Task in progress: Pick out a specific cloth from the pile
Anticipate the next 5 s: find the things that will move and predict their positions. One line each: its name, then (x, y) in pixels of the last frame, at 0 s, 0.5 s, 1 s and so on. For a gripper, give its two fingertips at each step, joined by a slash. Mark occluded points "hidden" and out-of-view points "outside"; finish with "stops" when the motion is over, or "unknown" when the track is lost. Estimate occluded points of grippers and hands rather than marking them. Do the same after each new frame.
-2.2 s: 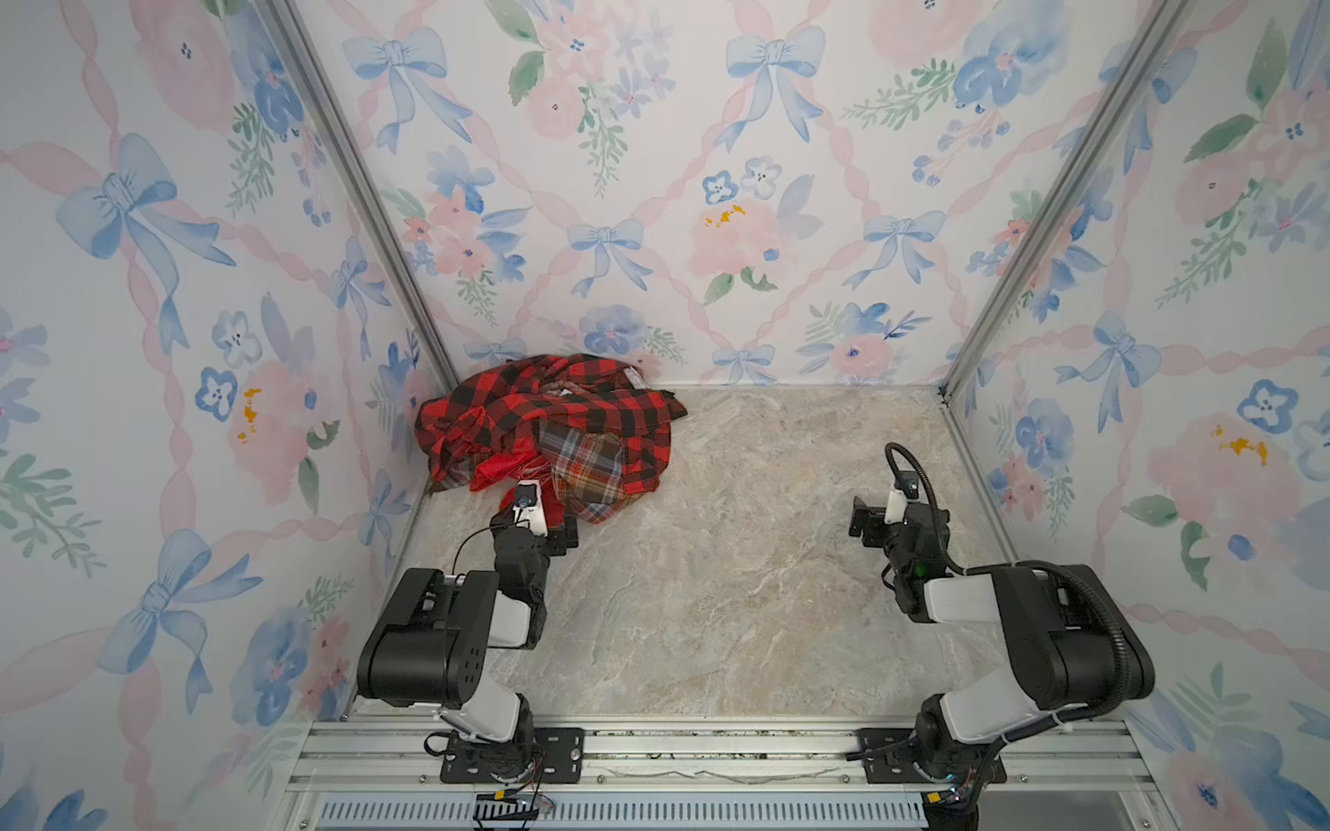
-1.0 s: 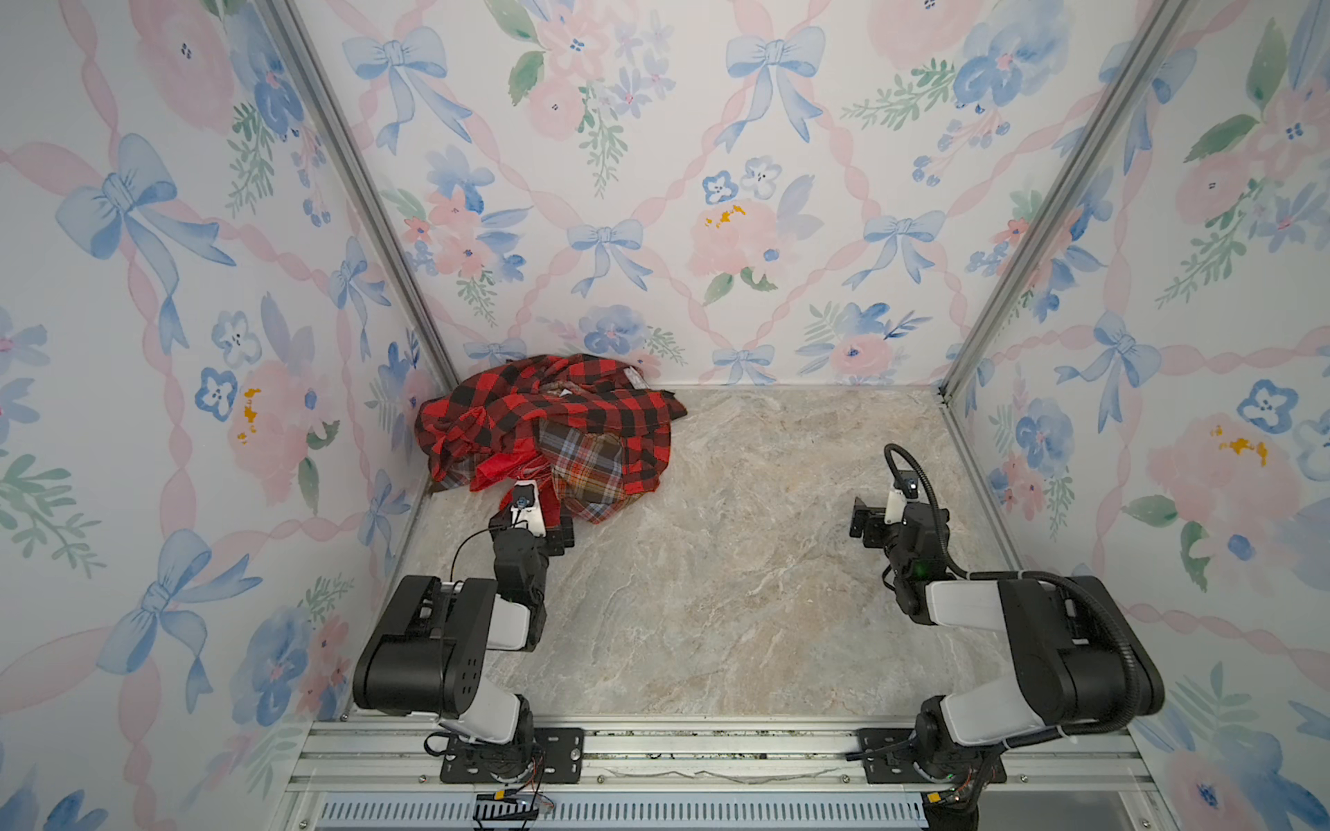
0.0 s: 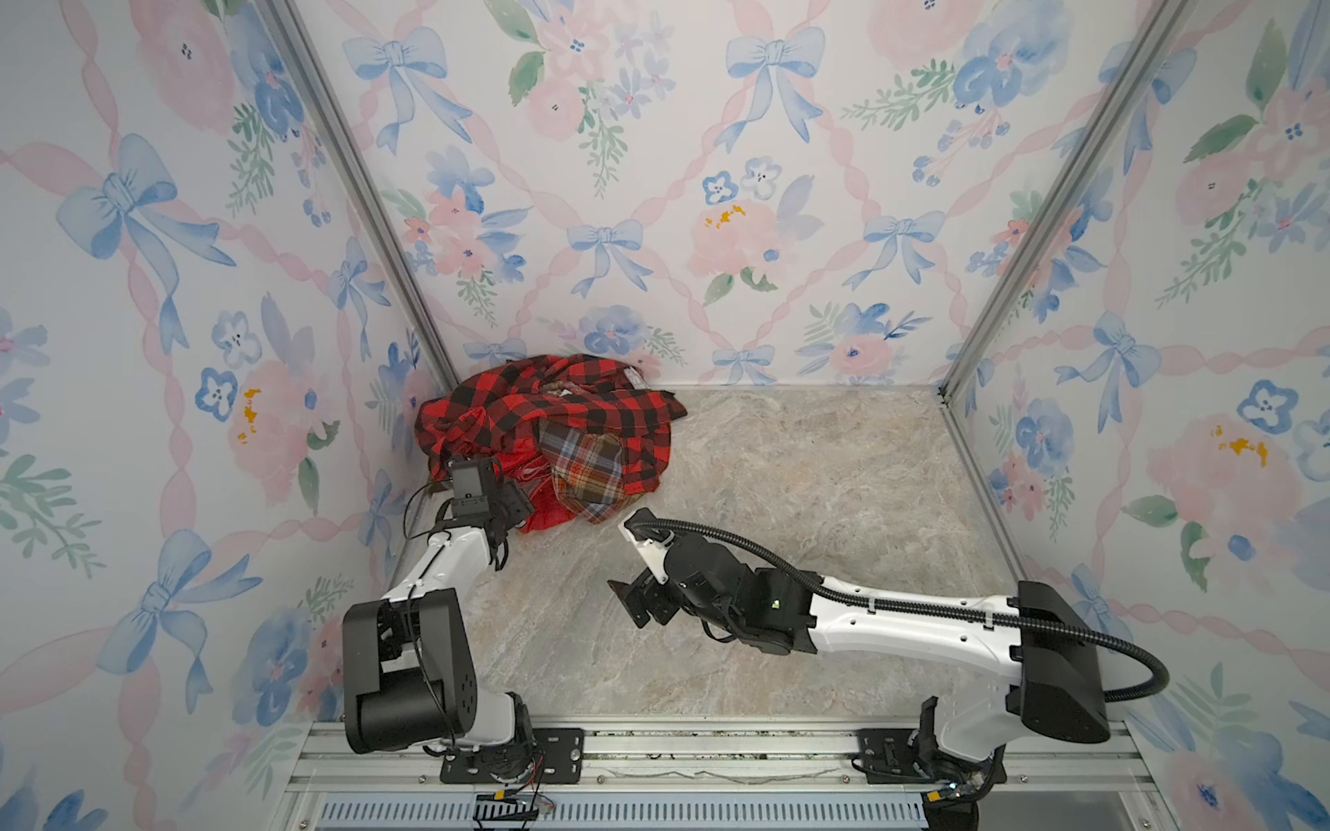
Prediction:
plain red jacket: (528, 478) (528, 476) (533, 469) (534, 450) (586, 380) (733, 418) (765, 478) (739, 473) (714, 445) (714, 346) (952, 314)
red and black checked shirt: (553, 418) (553, 418) (552, 421) (555, 428) (556, 432) (579, 440) (603, 443) (599, 437) (585, 433) (589, 445) (670, 460)
brown tartan cloth: (580, 465) (580, 465) (577, 459) (577, 456) (563, 467) (567, 484) (584, 500) (582, 502) (588, 486) (632, 466) (667, 533)
robot's left gripper: (487, 519)/(520, 497) (502, 523)/(519, 511) (504, 484)/(506, 483) (527, 398)/(529, 397) (601, 235)/(604, 234) (814, 271)/(831, 274) (714, 416)/(767, 442) (595, 470)/(655, 485) (584, 480)/(645, 491) (585, 490)/(645, 500) (589, 502)/(647, 510)
robot's right gripper: (611, 582)/(654, 538) (611, 581)/(654, 537) (613, 579)/(657, 536) (623, 578)/(669, 540) (645, 564)/(692, 531) (791, 532)/(847, 520) (833, 528)/(891, 530) (737, 496)/(780, 481) (700, 406)/(701, 405) (756, 242)/(759, 242) (1123, 176)/(1124, 178)

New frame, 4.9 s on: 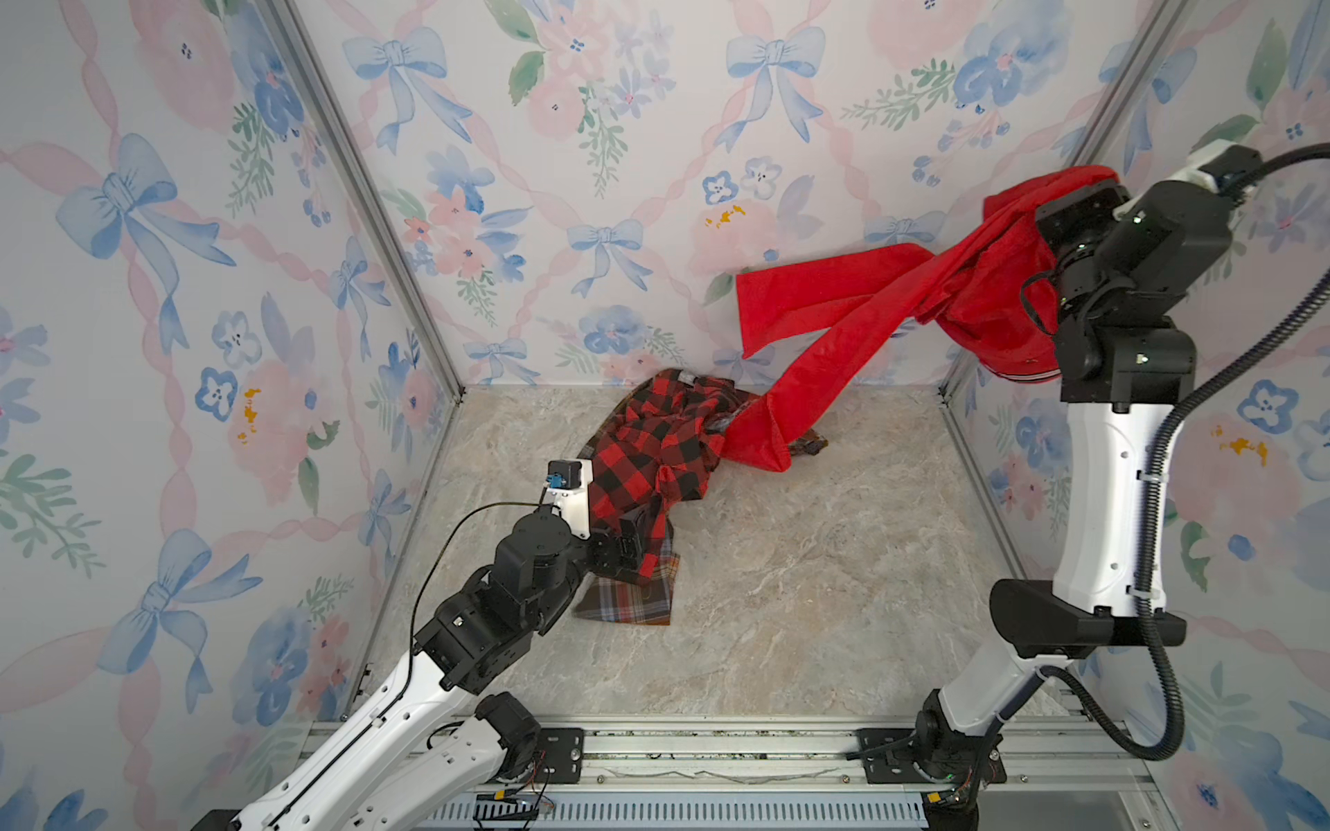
plain red jacket: (945, 297) (950, 401) (815, 363) (916, 271) (1066, 285) (1035, 415) (938, 361) (965, 421) (858, 445) (881, 481) (915, 508)
red and black checked shirt: (657, 457) (739, 478) (725, 482) (694, 490) (677, 495) stops
brown tartan cloth: (652, 532) (740, 540) (730, 542) (711, 545) (701, 547) stops
robot's left gripper: (588, 500)/(646, 509) (589, 506)/(647, 514) (584, 504)/(642, 512) (586, 504)/(644, 511) (590, 504)/(648, 510) (612, 509)/(667, 522) (615, 509)/(670, 524) (645, 519)/(695, 542) (681, 508)/(728, 545) (660, 508)/(710, 542) (673, 514)/(723, 545)
robot's right gripper: (1087, 178)/(1088, 180) (978, 289)/(980, 290) (749, 257)/(750, 257) (895, 65)/(896, 67) outside (1100, 179)/(1102, 181) (1044, 265)/(1046, 266) (1047, 292)/(1049, 293) (877, 358)/(879, 358) (851, 436)/(852, 436) (888, 454)/(922, 473)

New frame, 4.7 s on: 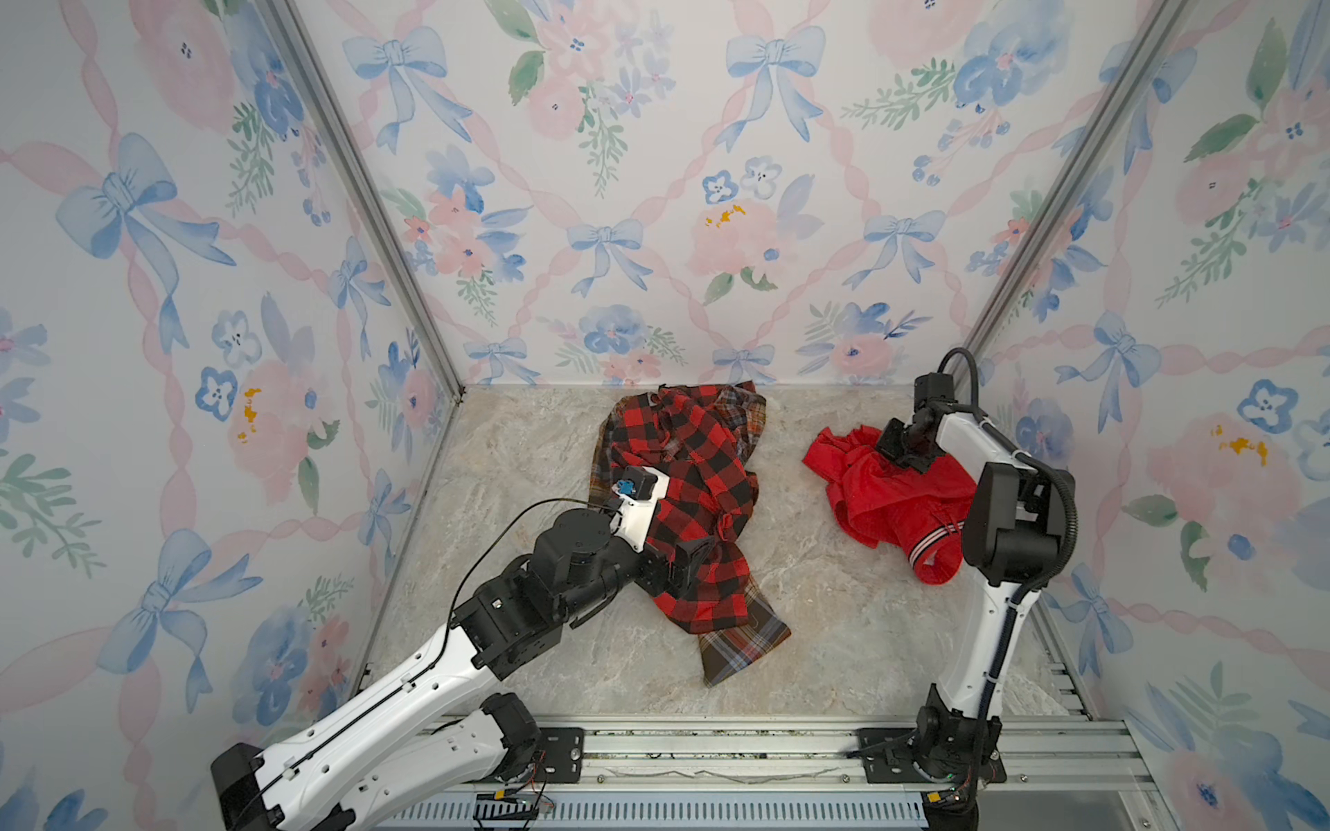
plain red jacket: (900, 497) (923, 513) (926, 518) (918, 514) (900, 495) (879, 463) (902, 481) (930, 500) (937, 505) stops
robot's left gripper: (662, 508)/(712, 541) (667, 511)/(718, 542) (659, 519)/(709, 550) (647, 525)/(697, 557) (642, 522)/(692, 552) (639, 521)/(690, 550) (639, 521)/(691, 549) (636, 519)/(688, 547) (640, 522)/(691, 550) (698, 534)/(739, 582) (739, 531)/(779, 587)
robot's right gripper: (887, 457)/(889, 458) (876, 436)/(923, 452) (864, 479)/(915, 476) (856, 494)/(893, 487) (841, 473)/(843, 474) (871, 405)/(870, 407) (883, 423)/(883, 426) (905, 459)/(907, 461) (930, 429)/(969, 463) (991, 566)/(1012, 618) (989, 573)/(1000, 608)

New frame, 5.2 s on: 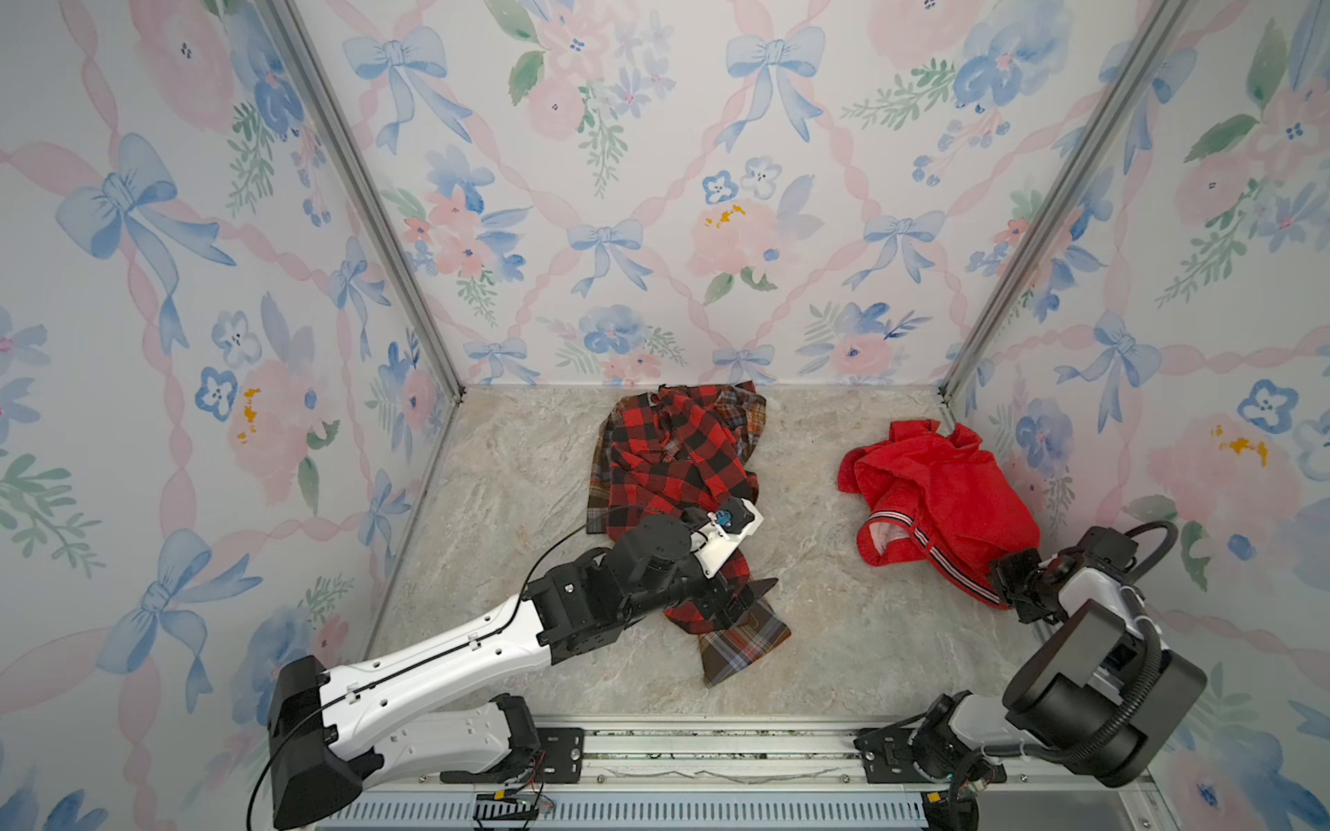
plain red jacket: (939, 507) (912, 477) (908, 477) (917, 457) (915, 440) stops
robot's left gripper: (732, 526)/(774, 581) (711, 522)/(756, 576) (684, 519)/(733, 569) (666, 510)/(720, 552) (640, 504)/(697, 538) (631, 498)/(687, 532) (584, 492)/(646, 513) (488, 554)/(549, 542) (445, 558)/(503, 531) (469, 538)/(524, 521) (500, 510)/(554, 507)
robot's right gripper: (988, 576)/(989, 577) (961, 452)/(962, 453) (857, 459)/(858, 460) (868, 444)/(869, 445) (848, 432)/(864, 443) (868, 384)/(906, 409) (898, 446)/(943, 471) (917, 546)/(974, 566) (887, 555)/(942, 565) (868, 516)/(919, 522) (854, 506)/(902, 508)

